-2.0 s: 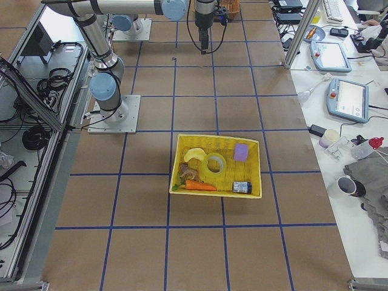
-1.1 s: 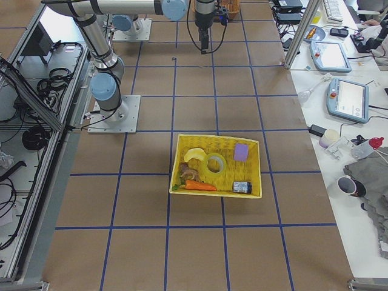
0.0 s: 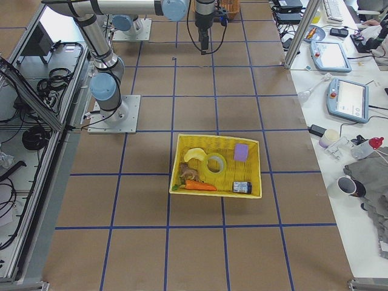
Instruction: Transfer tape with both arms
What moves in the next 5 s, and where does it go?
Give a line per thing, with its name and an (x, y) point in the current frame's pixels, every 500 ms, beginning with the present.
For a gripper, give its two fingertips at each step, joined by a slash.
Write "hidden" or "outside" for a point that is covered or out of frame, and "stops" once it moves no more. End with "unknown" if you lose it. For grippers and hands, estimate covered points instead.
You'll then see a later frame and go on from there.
yellow tape roll: (214, 165) (214, 165) (214, 165) (214, 165) (214, 165) (214, 165) (214, 165) (215, 161) (217, 155) (220, 119) (224, 83)
robot's right gripper: (201, 42)/(203, 54) (201, 42)/(203, 55) (203, 50)/(205, 61) (208, 80)/(212, 95) (212, 125)/(219, 142) (215, 143)/(220, 160) (213, 147)/(217, 164) (211, 156)/(212, 161) (214, 144)/(215, 148) (221, 108)/(222, 111) (224, 73)/(224, 76)

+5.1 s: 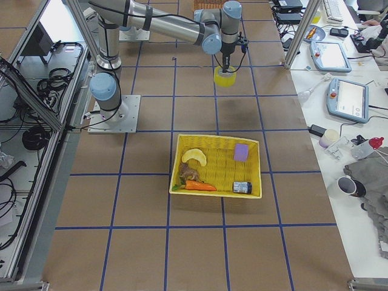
yellow tape roll: (225, 76) (222, 64) (220, 61) (218, 61) (217, 63) (217, 64) (217, 64) (217, 62) (218, 59) (218, 57) hidden
robot's left gripper: outside outside outside outside outside (207, 1)/(210, 8) (210, 32)/(217, 39) (209, 53)/(217, 60) (208, 59)/(212, 64) (213, 53)/(215, 54) (215, 24)/(216, 26)
robot's right gripper: (224, 69)/(224, 71) (223, 57)/(223, 59) (221, 54)/(220, 56) (219, 52)/(218, 56) (220, 44)/(219, 53) (221, 48)/(222, 59) (214, 46)/(216, 58) stops

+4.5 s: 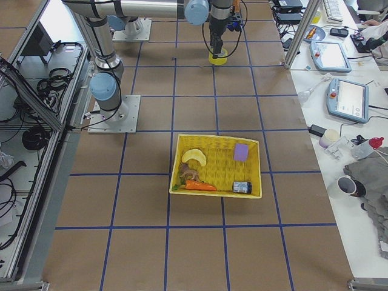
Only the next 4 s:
robot's left gripper: (214, 51)/(215, 53) (215, 22)/(215, 24) outside outside/(213, 0) (214, 3)/(213, 6) outside/(213, 2) outside outside/(207, 5) outside/(205, 3)

